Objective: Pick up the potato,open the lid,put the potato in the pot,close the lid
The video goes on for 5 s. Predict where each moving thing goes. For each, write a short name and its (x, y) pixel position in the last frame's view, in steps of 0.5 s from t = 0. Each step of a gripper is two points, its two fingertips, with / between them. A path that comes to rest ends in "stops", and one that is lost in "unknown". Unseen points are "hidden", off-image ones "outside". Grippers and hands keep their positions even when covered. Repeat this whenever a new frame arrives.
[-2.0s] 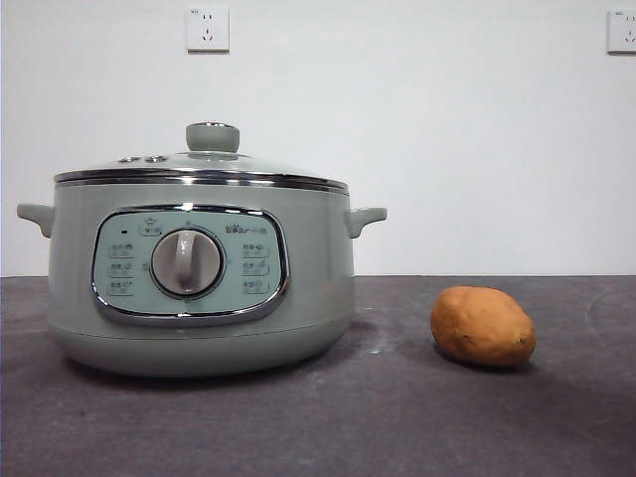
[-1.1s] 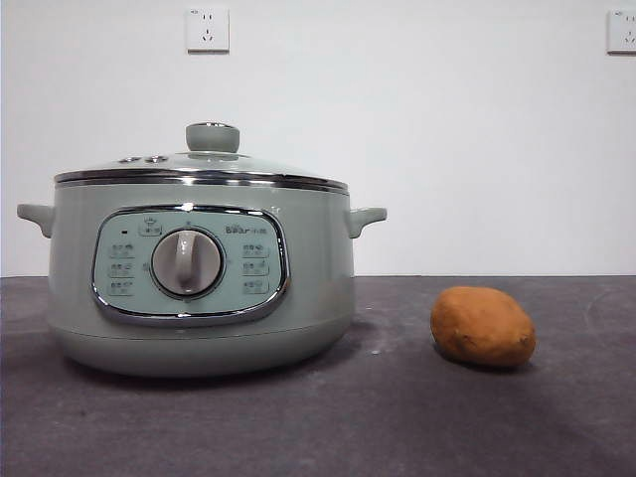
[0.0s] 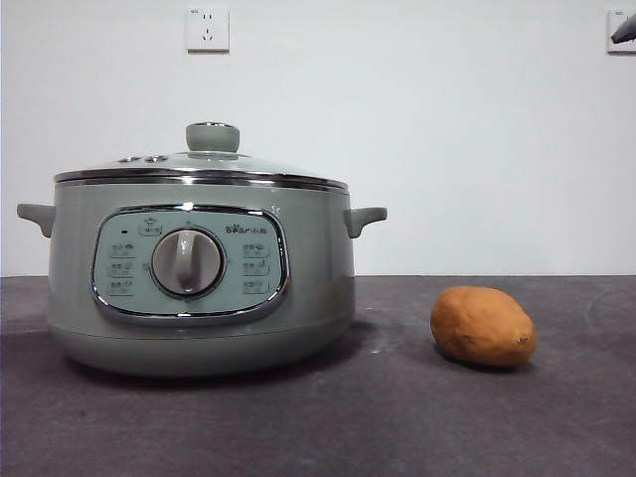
orange-brown potato: (483, 326) (483, 326) (483, 326) (491, 291) (523, 189) (551, 120) (553, 119) (544, 115) (489, 95) (387, 62) (251, 144)
glass pot lid with knob: (203, 165) (203, 165) (203, 165) (203, 165) (203, 165) (203, 165) (203, 165) (191, 106) (173, 15) hidden hidden
left gripper: outside outside outside outside outside (167, 85)/(219, 58) (188, 150)/(243, 143) (190, 150)/(240, 145) outside outside outside
right gripper: (547, 0)/(612, 41) (487, 11)/(564, 72) (433, 256)/(522, 268) (439, 295)/(529, 291) (472, 193)/(559, 188) (497, 122)/(591, 121) (498, 121)/(592, 120) (490, 116)/(584, 116) (439, 92)/(527, 98) (343, 51)/(422, 72) (210, 138)/(283, 147)

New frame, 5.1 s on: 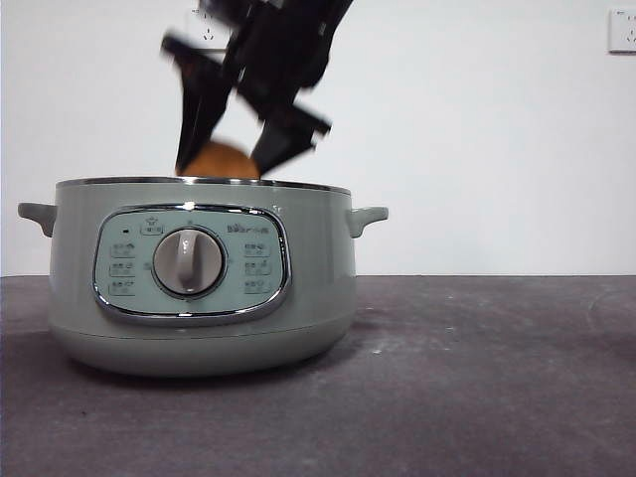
glass pot lid with knob: hidden hidden hidden hidden (173, 37) (213, 116) (204, 165) stops
left gripper: outside outside outside outside outside (203, 81)/(254, 86) (192, 150)/(244, 146) (189, 149)/(240, 146) outside outside outside
right gripper: (179, 173)/(250, 176) (172, 258)/(245, 266) (167, 251)/(253, 263) (277, 0)/(348, 26) outside outside outside outside outside outside outside

